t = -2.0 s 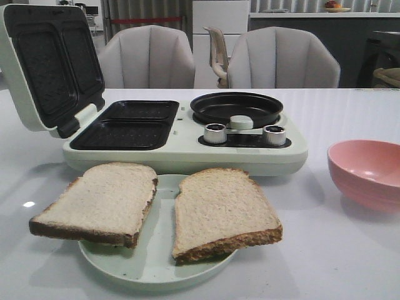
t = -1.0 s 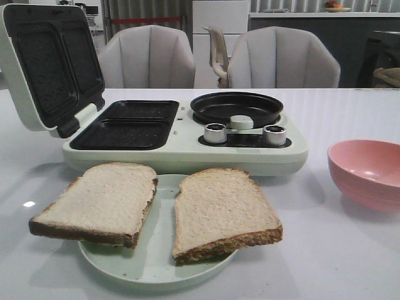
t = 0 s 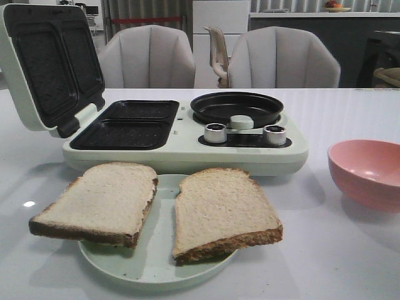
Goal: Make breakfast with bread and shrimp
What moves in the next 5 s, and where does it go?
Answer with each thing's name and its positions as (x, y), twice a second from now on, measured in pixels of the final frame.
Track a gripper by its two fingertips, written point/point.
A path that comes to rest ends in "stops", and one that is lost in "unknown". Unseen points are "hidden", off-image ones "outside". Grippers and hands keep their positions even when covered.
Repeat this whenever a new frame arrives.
pale bread slice with dark crust: (97, 204) (97, 204) (97, 204) (97, 204) (97, 204) (97, 204) (99, 198) (96, 169) (112, 70) (121, 68) (125, 89)
pale green plate: (161, 229) (161, 229) (161, 229) (161, 229) (161, 229) (161, 229) (161, 229) (167, 233) stops
robot's left gripper: outside outside outside outside (49, 154)/(46, 226) (76, 170)/(70, 233) (78, 193)/(72, 227) (59, 192)/(60, 212) (26, 26)/(34, 50) (69, 38)/(75, 54) (90, 72)/(94, 85)

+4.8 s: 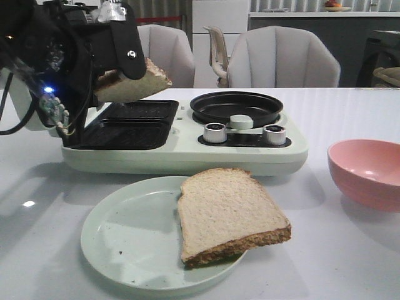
pale bread slice with dark crust: (125, 82) (125, 99) (126, 91) (137, 82) (138, 86) (144, 99) (148, 103) stops
robot's left gripper: (86, 61)/(91, 75) (93, 84)/(97, 97) (93, 76)/(97, 89) (113, 56)/(116, 68) (108, 62)/(112, 76) (107, 53)/(115, 83) outside/(97, 34) outside/(30, 16) outside stops
robot's right gripper: outside outside outside outside outside outside outside outside outside (363, 171)/outside (245, 194)/(287, 214)

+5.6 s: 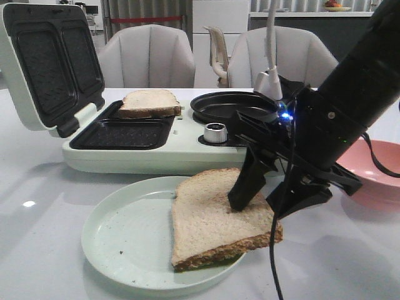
wheat bread slice with brown crust: (223, 218) (218, 187) (178, 87) (125, 93) (124, 111) (124, 122) stops
robot's right gripper: (233, 205)/(260, 218) (236, 167)/(253, 175) (187, 57)/(202, 69) (130, 76)/(143, 86) (134, 85)/(163, 105) (201, 24)/(239, 36) (362, 3)/outside outside stops

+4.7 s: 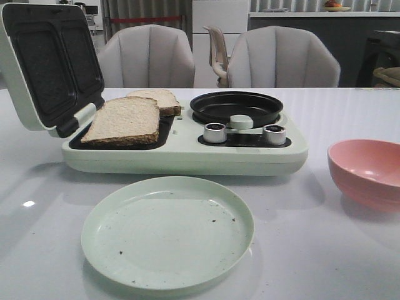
mint green sandwich maker lid: (52, 67) (52, 67) (75, 66) (126, 107) stops
pink bowl: (377, 174) (377, 174) (377, 174) (377, 174) (377, 174) (377, 174) (377, 174) (377, 174) (376, 166) (374, 144) (355, 46)
shrimp: hidden hidden hidden hidden hidden hidden hidden hidden hidden (366, 146) (347, 55)
robot's left gripper: outside outside (15, 15)/(21, 11) (35, 12)/(41, 8) outside outside stops

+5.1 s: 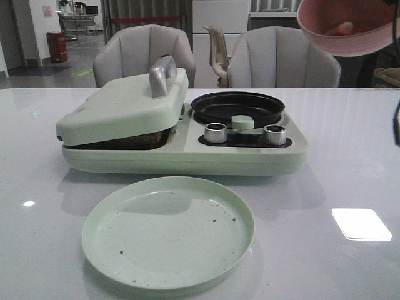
pink bowl: (350, 20) (304, 13) (263, 14) (256, 0) (259, 2) (296, 27) (399, 110) (395, 172) (396, 186) stops
shrimp: (341, 31) (293, 41) (257, 44) (241, 40) (225, 113) stops

